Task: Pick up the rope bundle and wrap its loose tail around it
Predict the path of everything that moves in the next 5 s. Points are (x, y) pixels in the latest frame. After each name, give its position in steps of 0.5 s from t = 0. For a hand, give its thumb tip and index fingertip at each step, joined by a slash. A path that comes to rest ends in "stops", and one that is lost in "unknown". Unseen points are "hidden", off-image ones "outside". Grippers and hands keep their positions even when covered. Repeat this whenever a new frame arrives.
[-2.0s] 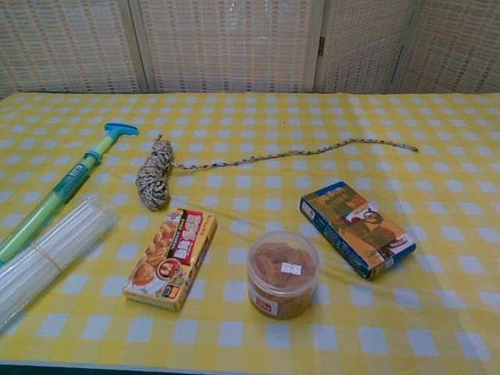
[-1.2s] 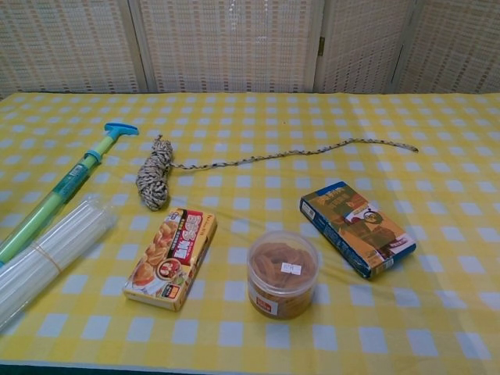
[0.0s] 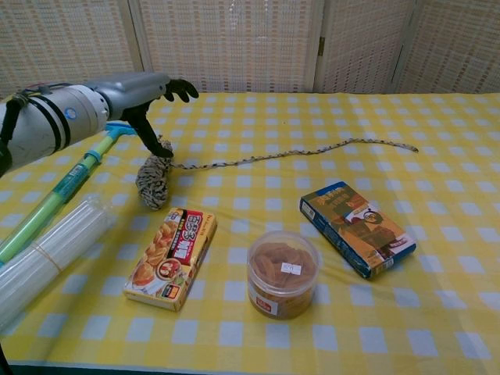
speckled rope bundle: (160, 172) (159, 172) (155, 167) (152, 167) (146, 169) (142, 165) (148, 156) (169, 136) (194, 112) (197, 110) (170, 108)
left robot hand: (172, 155)/(197, 96) (162, 184)/(185, 127) (142, 185)/(157, 145) (135, 183)/(147, 156) (129, 185)/(139, 159) (126, 176)/(134, 156) (134, 165)/(140, 146) (152, 146)/(161, 123) (173, 123)/(187, 95) (176, 121)/(193, 89) (153, 117)/(166, 91)
right robot hand: outside outside outside outside outside outside outside outside (450, 110)/(413, 88) (379, 148)/(345, 130) (349, 147)/(323, 135)

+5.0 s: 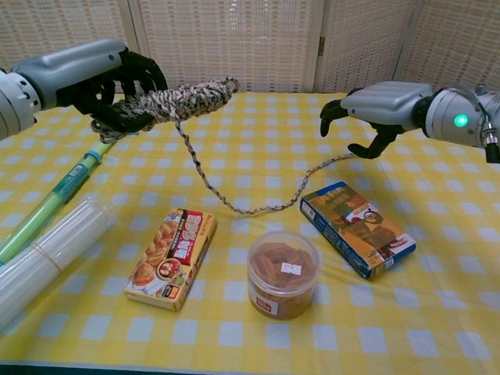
speckled rope bundle: (170, 108) (165, 110) (160, 112) (157, 118) (157, 122) (155, 123) (155, 124) (172, 97) (222, 117) (251, 137) (252, 132)
left robot hand: (153, 117)/(166, 91) (147, 121)/(159, 93) (142, 123)/(155, 96) (139, 127)/(151, 101) (140, 131)/(152, 105) (139, 134)/(151, 107) (137, 135)/(149, 109) (152, 109)/(166, 80) (198, 125)/(215, 98) (236, 147)/(246, 123) (244, 144)/(245, 122)
right robot hand: (349, 147)/(323, 135) (326, 165)/(308, 152) (319, 170)/(309, 160) (318, 175)/(309, 166) (313, 171)/(309, 168) (312, 171)/(309, 169) (311, 170)/(309, 166) (295, 141)/(293, 137) (260, 78)/(259, 73) (250, 29)/(251, 23) (246, 4)/(247, 3)

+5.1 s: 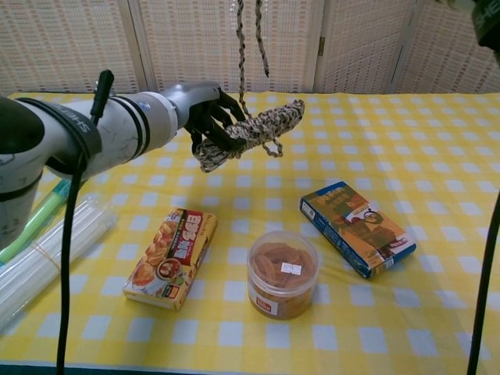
speckled rope bundle: (251, 130) (218, 91) (181, 45) (185, 22) (213, 32) (244, 58) (237, 98) (237, 127) (227, 114) (203, 69) (173, 31)
left robot hand: (245, 142)/(244, 120) (213, 102)/(205, 89) (179, 49)/(171, 43) (184, 16)/(177, 10) (206, 34)/(204, 17) (225, 77)/(232, 41) (218, 112)/(233, 82) (220, 138)/(235, 114) (214, 125)/(223, 102) (195, 79)/(195, 55) (172, 37)/(166, 13)
right robot hand: (245, 0)/(247, 0) (296, 11)/(295, 6) (342, 63)/(340, 56) (328, 86)/(328, 80) (303, 56)/(303, 50) (287, 14)/(286, 8) (264, 21)/(266, 14) (239, 13)/(240, 6) (222, 26)/(223, 18) (235, 35)/(223, 19) (256, 37)/(227, 8)

